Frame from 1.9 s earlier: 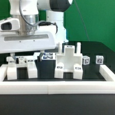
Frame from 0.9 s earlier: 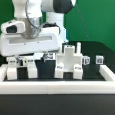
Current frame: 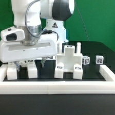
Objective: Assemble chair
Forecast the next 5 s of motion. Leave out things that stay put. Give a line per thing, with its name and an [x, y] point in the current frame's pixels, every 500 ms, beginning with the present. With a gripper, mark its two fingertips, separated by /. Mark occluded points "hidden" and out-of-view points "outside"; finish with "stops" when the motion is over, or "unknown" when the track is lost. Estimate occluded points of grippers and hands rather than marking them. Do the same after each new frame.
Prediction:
white chair back: [22, 66] [22, 66] [22, 66] [22, 65] [22, 65] [23, 61] [22, 63] [22, 67] stops
gripper: [21, 71]/[38, 68] [22, 72]/[39, 70] [21, 72]/[39, 69] [28, 71]/[36, 70] [28, 69]/[36, 68] [28, 61]/[36, 60] [28, 62]/[37, 61] [25, 67]/[38, 66] [22, 68]/[40, 65] [20, 72]/[38, 69] [21, 74]/[39, 71]

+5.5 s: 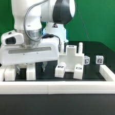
white chair back: [22, 67] [22, 67] [22, 66] [24, 62] [26, 56] [28, 50] [35, 42] [45, 36] [51, 35] [66, 36] [67, 37]
gripper: [22, 74]/[39, 72] [26, 73]/[36, 72] [27, 73]/[35, 72] [29, 66]/[37, 66] [33, 55]/[42, 55] [34, 56]/[42, 55] [38, 46]/[46, 46] [49, 40]/[58, 39] [53, 39]/[61, 39] [70, 40]/[78, 40] [72, 41]/[81, 41]

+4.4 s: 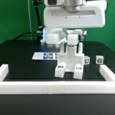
white chair back: [66, 36] [66, 37] [71, 38] [71, 37] [70, 37] [70, 37] [70, 38] [71, 38] [71, 40] [70, 43] [69, 47]
gripper: [71, 40]/[79, 40] [70, 41]/[79, 41] [76, 42]/[84, 42] [76, 42]/[84, 42] [76, 41]/[84, 41] [75, 42]/[83, 42] [75, 42]/[83, 42] [76, 43]/[85, 43] [76, 43]/[84, 43] [75, 48]/[83, 48] [74, 52]/[82, 52]

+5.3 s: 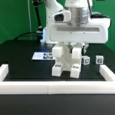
white chair back: [69, 48] [68, 49] [67, 50] [67, 51] [66, 50] [66, 49] [66, 49] [66, 50] stops
white chair seat with legs: [68, 61] [67, 61] [67, 62] [66, 63] [65, 62] [65, 61] [65, 61] [65, 62] [65, 63] stops
gripper: [73, 53]/[81, 54] [73, 54]/[81, 54] [72, 55]/[80, 55] [72, 56]/[81, 56] [68, 56]/[84, 56] [67, 56]/[86, 56] [67, 56]/[86, 56] [68, 59]/[86, 59] [69, 62]/[88, 63] [69, 62]/[89, 62] [71, 54]/[91, 54]

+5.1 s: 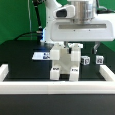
white chair back: [66, 51] [67, 51] [67, 51] [67, 51] [67, 51] [67, 51] [67, 51] [67, 51] [67, 51] [67, 49] [67, 48]
white chair seat with legs: [66, 63] [66, 63] [66, 63] [66, 63] [66, 63] [66, 63] [66, 63] [66, 63] [66, 63] [66, 61] [66, 60]
gripper: [72, 52]/[91, 52] [72, 45]/[91, 44] [80, 36]/[98, 36] [90, 39]/[107, 40] [90, 41]/[107, 42] [96, 45]/[113, 45] [97, 47]/[114, 47] [97, 52]/[113, 53] [97, 53]/[113, 54] [96, 56]/[111, 57] [95, 57]/[110, 58]

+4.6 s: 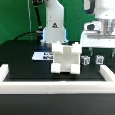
white chair back: [67, 48] [67, 48] [67, 49] [67, 49] [67, 49] [67, 49] [67, 49] [67, 48] [67, 48] [67, 48] [69, 51]
white chair seat with legs: [66, 60] [66, 60] [66, 59] [66, 58] [66, 58] [66, 58] [66, 58] [67, 59] [67, 59] [68, 60] [69, 64]
gripper: [95, 57]/[110, 57] [95, 57]/[110, 58] [94, 48]/[109, 48] [91, 40]/[107, 40] [83, 37]/[100, 36] [76, 37]/[93, 36] [61, 36]/[79, 35] [60, 37]/[78, 36] [58, 39]/[76, 38] [57, 44]/[74, 43] [58, 49]/[76, 49]

